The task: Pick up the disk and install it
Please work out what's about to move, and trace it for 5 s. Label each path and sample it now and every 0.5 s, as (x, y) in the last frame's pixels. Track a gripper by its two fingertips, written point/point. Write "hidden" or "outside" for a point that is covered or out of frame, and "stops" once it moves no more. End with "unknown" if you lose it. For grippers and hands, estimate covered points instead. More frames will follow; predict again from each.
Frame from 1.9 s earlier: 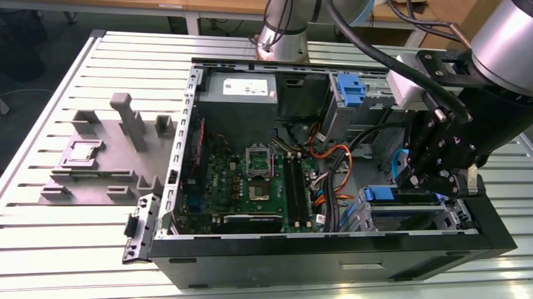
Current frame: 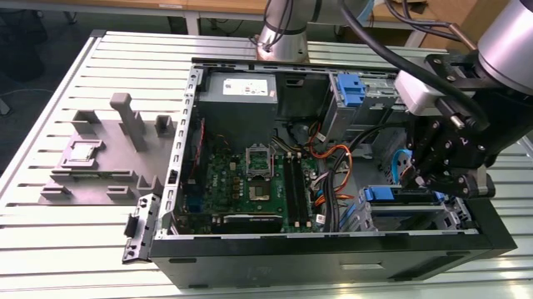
gripper: (406, 186)/(402, 180) (410, 186)/(407, 180) (415, 186)/(411, 180) (419, 186)/(416, 180) (424, 186)/(420, 180) (426, 186)/(422, 180) (427, 185)/(424, 179) (428, 184)/(425, 178) (429, 183)/(426, 177) (431, 181)/(428, 175) (432, 174)/(429, 169)

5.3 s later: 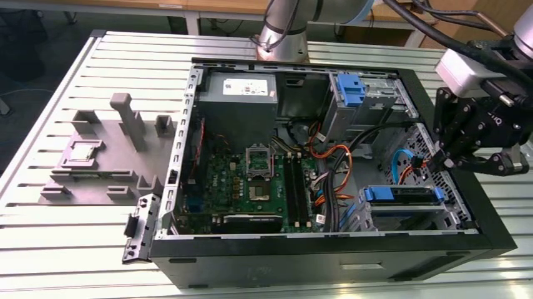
gripper: (432, 169)/(429, 164) (434, 164)/(430, 159) (436, 160)/(433, 155) (440, 160)/(436, 155) (440, 160)/(436, 155) stops

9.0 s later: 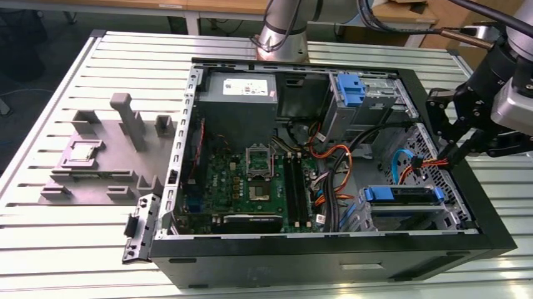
gripper: (451, 164)/(438, 158) (451, 165)/(439, 158) (451, 165)/(439, 159) (451, 166)/(440, 160) (452, 166)/(441, 161) (453, 167)/(443, 162) (454, 168)/(444, 163) (454, 169)/(444, 164) (451, 168)/(445, 165) stops

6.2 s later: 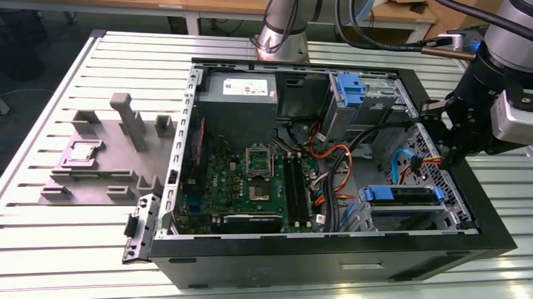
gripper: (446, 168)/(442, 165) (446, 168)/(442, 166) (445, 169)/(440, 166) (444, 170)/(439, 167) (442, 172)/(437, 169) (441, 174)/(436, 171) (440, 176)/(435, 173) (438, 178)/(433, 175) (437, 180)/(432, 176) stops

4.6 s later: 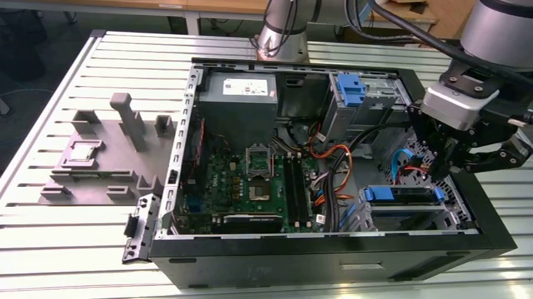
gripper: (436, 182)/(431, 178) (434, 184)/(429, 180) (432, 185)/(429, 181) (431, 187)/(428, 183) (430, 188)/(427, 183) (428, 189)/(425, 184) (426, 189)/(422, 184) stops

